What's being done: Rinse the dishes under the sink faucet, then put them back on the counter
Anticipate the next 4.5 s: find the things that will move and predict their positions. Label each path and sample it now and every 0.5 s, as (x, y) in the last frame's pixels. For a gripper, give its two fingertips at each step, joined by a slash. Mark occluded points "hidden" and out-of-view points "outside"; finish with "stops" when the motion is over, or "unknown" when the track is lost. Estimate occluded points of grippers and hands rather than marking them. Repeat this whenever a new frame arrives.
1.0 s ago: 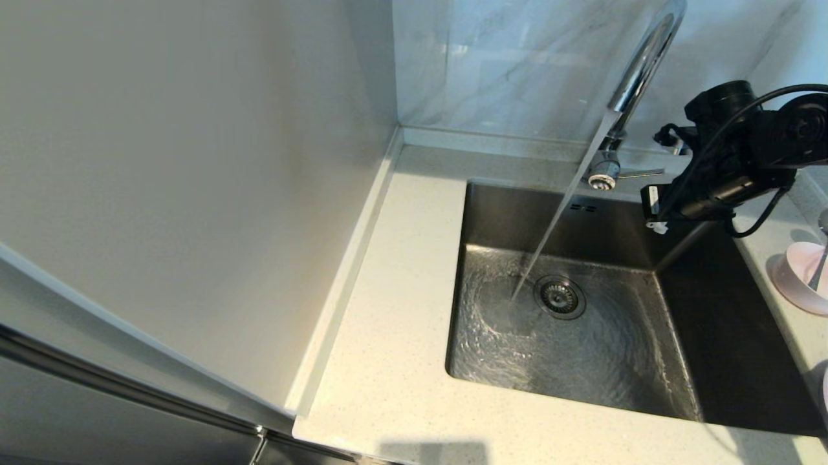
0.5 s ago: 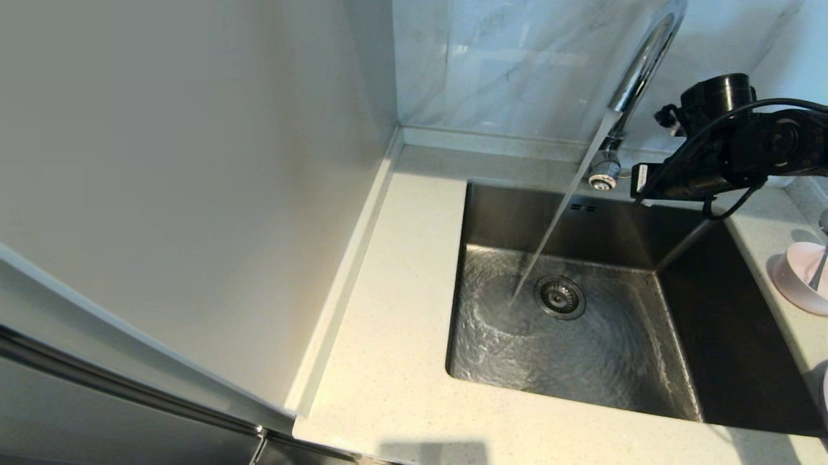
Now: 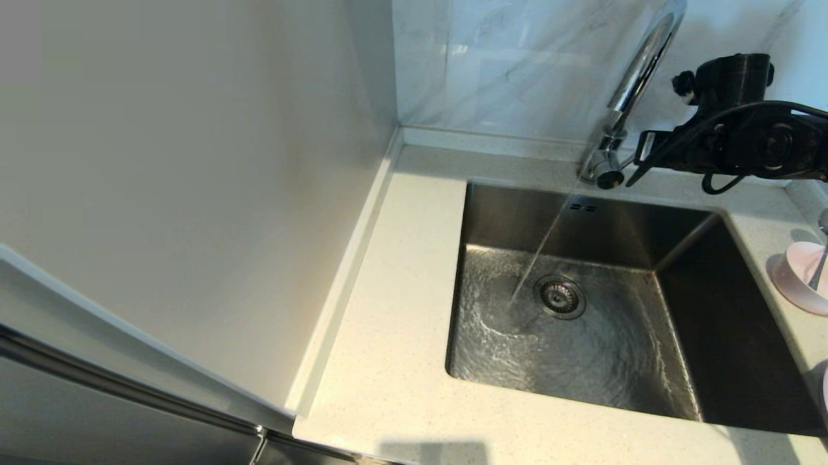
robot's right gripper: (650, 151)/(651, 151) (668, 189)/(669, 189) (810, 273)/(812, 273) outside outside outside outside outside stops

